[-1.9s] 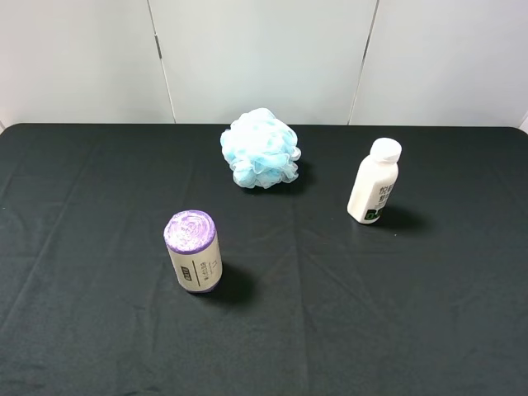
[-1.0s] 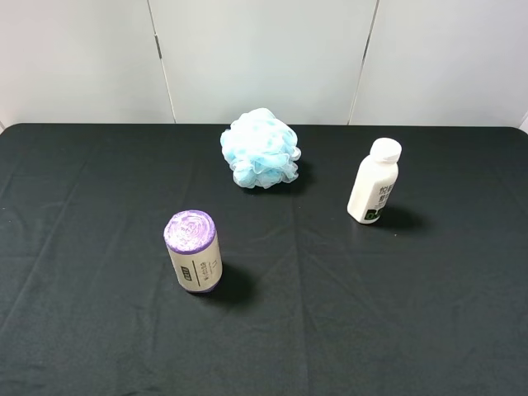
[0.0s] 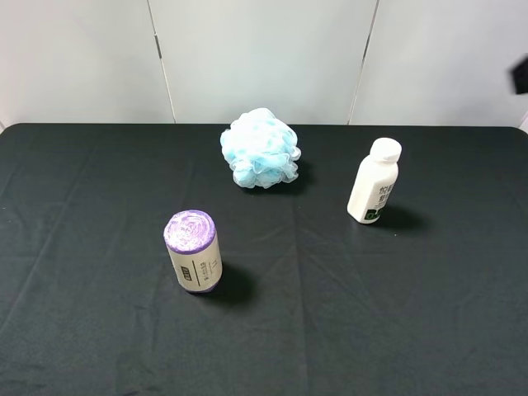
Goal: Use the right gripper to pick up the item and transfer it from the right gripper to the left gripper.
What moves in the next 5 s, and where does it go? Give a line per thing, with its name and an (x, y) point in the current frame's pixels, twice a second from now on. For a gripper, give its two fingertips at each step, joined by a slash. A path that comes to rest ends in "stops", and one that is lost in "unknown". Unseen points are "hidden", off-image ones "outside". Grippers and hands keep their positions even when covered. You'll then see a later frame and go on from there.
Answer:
white milk bottle: (374, 181) (374, 181) (374, 181) (374, 181) (374, 181) (377, 181) (379, 181) (382, 172) (372, 158) (364, 135) (358, 103)
right gripper: (516, 92)/(513, 78) (401, 136)/(403, 128) (372, 176)/(376, 162) (369, 168)/(384, 149) (362, 178)/(390, 155) (365, 179)/(389, 159) (368, 180)/(388, 164) (371, 168)/(391, 154) (361, 151)/(385, 142) (353, 120)/(381, 119) (349, 80)/(379, 86)

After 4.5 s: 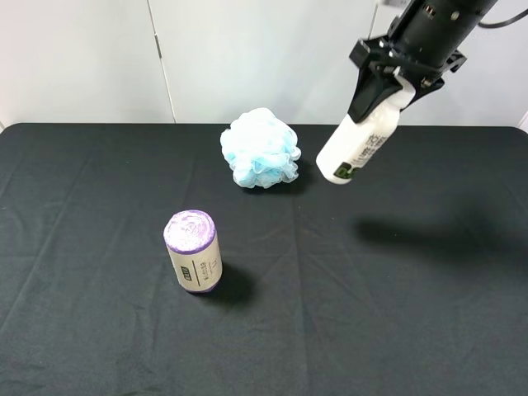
white milk bottle: (364, 134) (358, 102) (346, 83) (308, 104) (288, 116) (287, 117) (280, 121) (272, 120) (271, 119) (269, 113) (267, 107)
right gripper: (353, 119)/(380, 118) (349, 78)/(379, 85) (338, 53)/(371, 64) (299, 70)/(336, 82) (279, 80)/(317, 91) (280, 83)/(316, 93) (273, 87)/(309, 97) (266, 82)/(302, 93) (266, 82)/(302, 92) (264, 75)/(300, 87) (262, 69)/(297, 81)
left gripper: outside outside outside outside outside outside (45, 200)/(1, 120) (182, 200)/(144, 119) (267, 196)/(227, 113) (278, 188)/(236, 106) (288, 180)/(244, 98)

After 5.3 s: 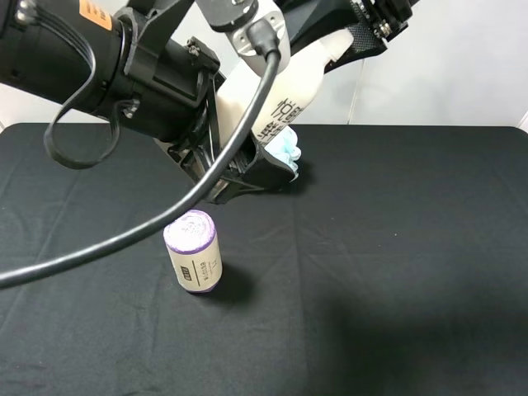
white milk bottle: (266, 104) (263, 102) (266, 101) (273, 108) (278, 115) (278, 117) (279, 117) (281, 112) (283, 102) (286, 81) (289, 59)
right gripper: (261, 65)/(296, 78) (258, 62)/(294, 74) (260, 61)/(295, 74) (252, 52)/(299, 71) (245, 45)/(302, 69) outside outside outside outside outside outside
left gripper: (294, 176)/(249, 94) (286, 187)/(242, 91) (276, 172)/(243, 111) (275, 176)/(242, 115) (273, 179)/(240, 118) (273, 180)/(240, 119) (273, 179)/(240, 118) (275, 174)/(242, 113) (279, 164)/(245, 104) (284, 145)/(249, 88) (290, 126)/(254, 72)

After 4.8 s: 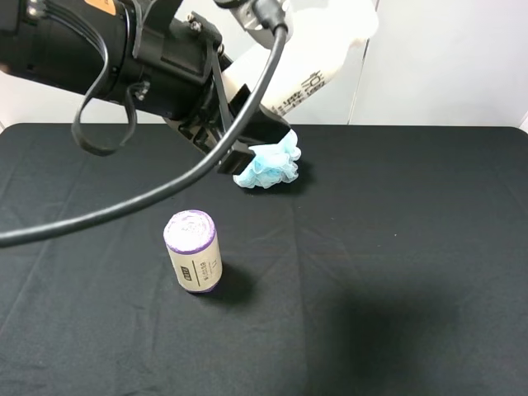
white milk bottle: (289, 63) (290, 55) (288, 50) (243, 34) (171, 24) (80, 71) (58, 155) (54, 204) (64, 216) (67, 218) (70, 224)
left gripper: (289, 129)/(253, 74) (291, 123)/(255, 69) (292, 119)/(255, 65) (254, 91)/(220, 47) (188, 72)/(155, 35) (102, 107)/(75, 73) (82, 184)/(59, 153) (78, 226)/(56, 197) (87, 233)/(64, 204) (90, 235)/(66, 205) (99, 229)/(65, 201)

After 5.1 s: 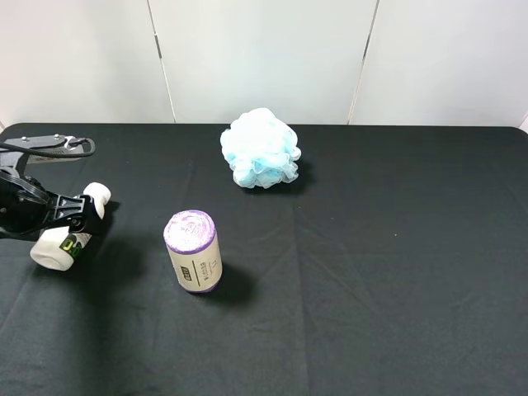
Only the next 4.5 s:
left gripper: (102, 228)/(64, 200) (93, 202)/(64, 171) (41, 143)/(15, 116) outside outside outside outside outside outside outside

